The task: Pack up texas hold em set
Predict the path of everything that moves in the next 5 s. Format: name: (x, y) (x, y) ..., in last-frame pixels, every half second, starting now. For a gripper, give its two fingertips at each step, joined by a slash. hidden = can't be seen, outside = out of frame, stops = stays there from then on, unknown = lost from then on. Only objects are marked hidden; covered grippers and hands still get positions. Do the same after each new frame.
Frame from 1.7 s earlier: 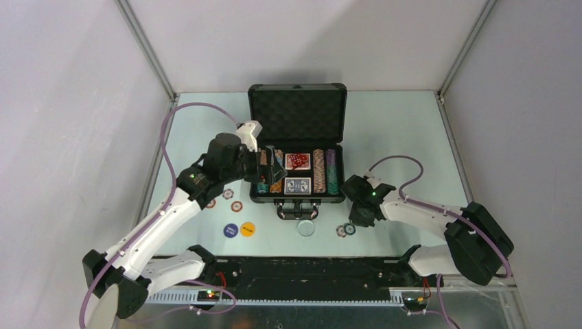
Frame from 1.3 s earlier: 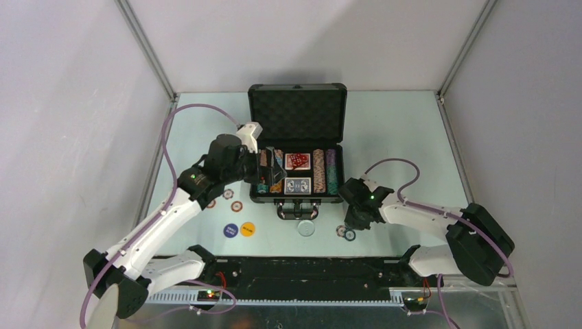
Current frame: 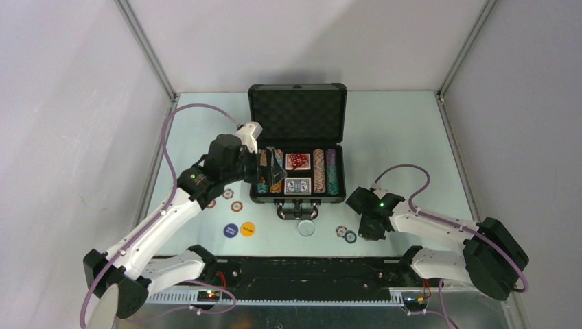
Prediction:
dark blue poker chip: (350, 237) (348, 238) (343, 240) (343, 240) (341, 241) (341, 241) (334, 240) (321, 239) stops
robot's right gripper: (367, 237)/(367, 237) (354, 235)/(354, 235) (354, 235)/(354, 235) (338, 237)/(358, 237) (331, 242)/(348, 240) (335, 240)/(348, 239) (337, 239)/(348, 239) (336, 232)/(349, 232) (316, 232)/(332, 230) (314, 236)/(329, 234) (314, 238)/(328, 236)

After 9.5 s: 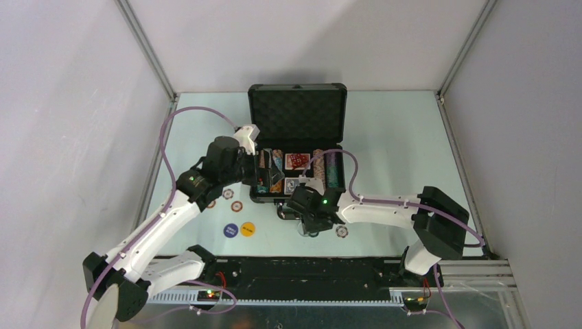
robot's right gripper: (308, 230)/(318, 228) (309, 232)/(318, 230) (307, 232)/(317, 230) (303, 234)/(315, 230) (302, 234)/(317, 230) (307, 237)/(325, 231) (304, 241)/(321, 234) (306, 242)/(320, 236) (307, 241)/(319, 236) (310, 241)/(319, 237) (313, 238)/(322, 235)

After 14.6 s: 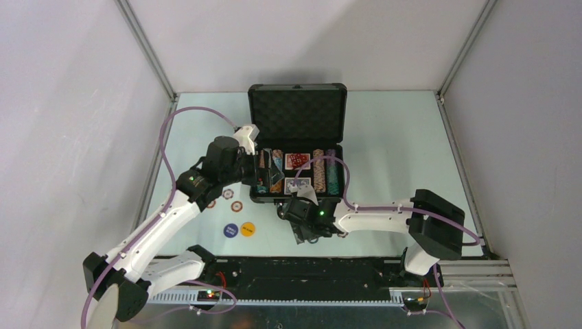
robot's left gripper: (261, 171)/(282, 174) (260, 174)/(282, 177) (260, 174)/(282, 177) (260, 174)/(282, 177) (260, 174)/(282, 177) (260, 174)/(282, 177) (260, 174)/(282, 177) (262, 174)/(283, 176) (276, 197)/(291, 199) (285, 209)/(299, 212) (292, 215)/(304, 218)
robot's right gripper: (300, 236)/(318, 230) (304, 237)/(322, 230) (302, 238)/(320, 231) (304, 240)/(320, 233) (305, 239)/(319, 233) (307, 238)/(317, 234) (307, 235)/(317, 231) (306, 225)/(314, 219) (306, 228)/(313, 218) (299, 222)/(306, 212) (301, 223)/(307, 212)

